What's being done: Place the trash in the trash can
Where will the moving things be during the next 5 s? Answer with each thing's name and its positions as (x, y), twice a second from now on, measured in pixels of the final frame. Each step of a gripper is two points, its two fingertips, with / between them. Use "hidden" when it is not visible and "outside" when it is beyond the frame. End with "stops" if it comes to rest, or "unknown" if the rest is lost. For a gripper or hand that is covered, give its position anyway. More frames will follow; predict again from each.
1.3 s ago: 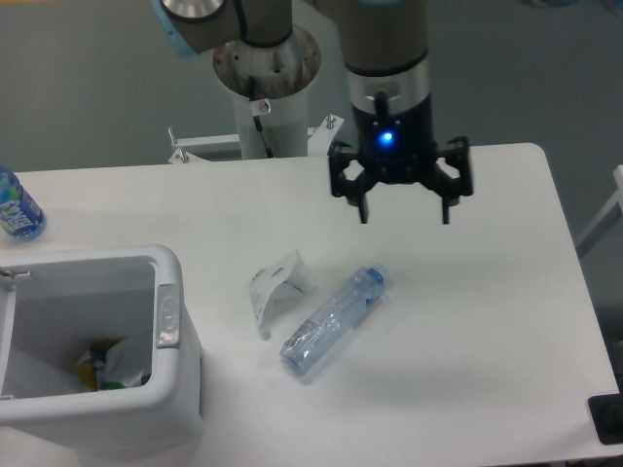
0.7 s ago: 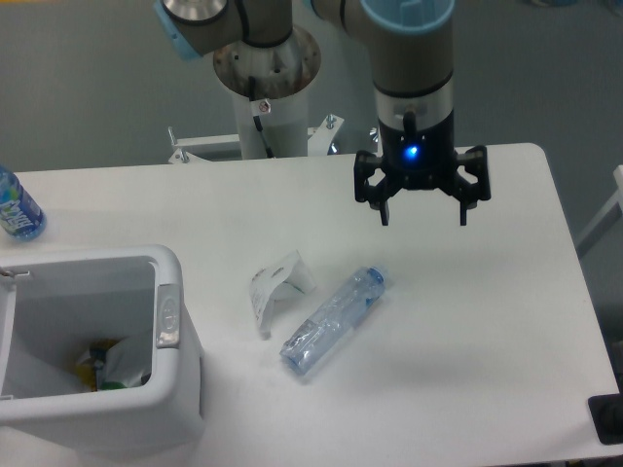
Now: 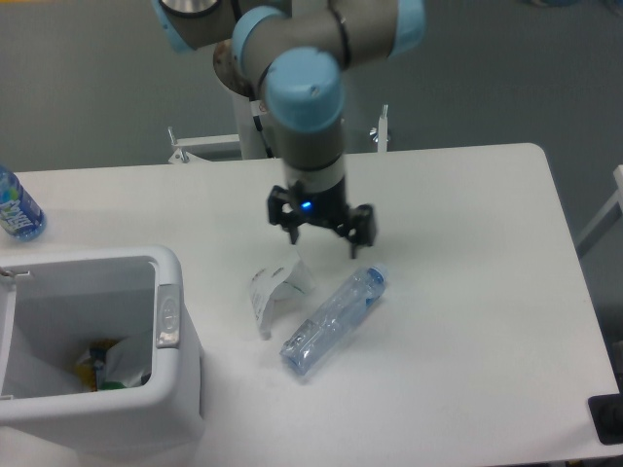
crumpled white wrapper: (278, 290) (278, 290) (277, 293) (275, 296) (279, 291) (255, 281) (129, 289) (98, 356) (99, 365) stops
gripper: (353, 250)/(298, 238) (306, 268)/(261, 246) (287, 269)/(273, 262) (265, 262)/(265, 262) (266, 244)/(266, 244) (280, 217)/(280, 217) (128, 223)/(128, 223) (134, 254)/(51, 218) (306, 274)/(233, 261) (371, 275)/(314, 260) (378, 305)/(330, 284)

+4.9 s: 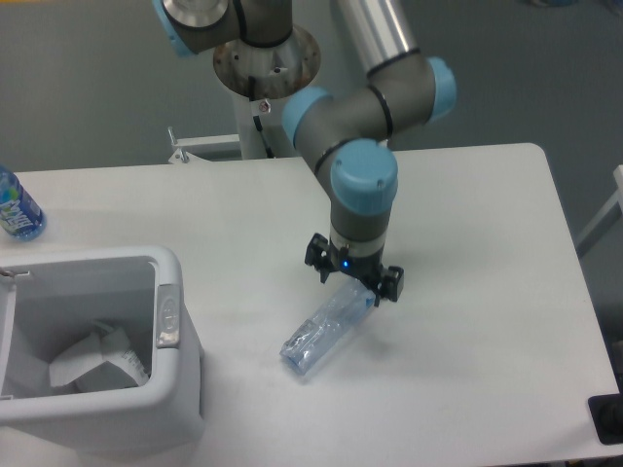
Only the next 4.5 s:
clear empty plastic bottle: (333, 321) (331, 322) (333, 323) (344, 327) (356, 331) (372, 333) (275, 318) (100, 313) (90, 347) (107, 368)
gripper: (375, 296)/(327, 274) (369, 316)/(324, 294) (355, 318)/(312, 295) (346, 316)/(325, 305) (369, 316)/(346, 306) (398, 321)/(367, 313) (315, 310)/(273, 301) (104, 301)/(61, 284) (102, 318)/(18, 281) (240, 316)/(155, 302)

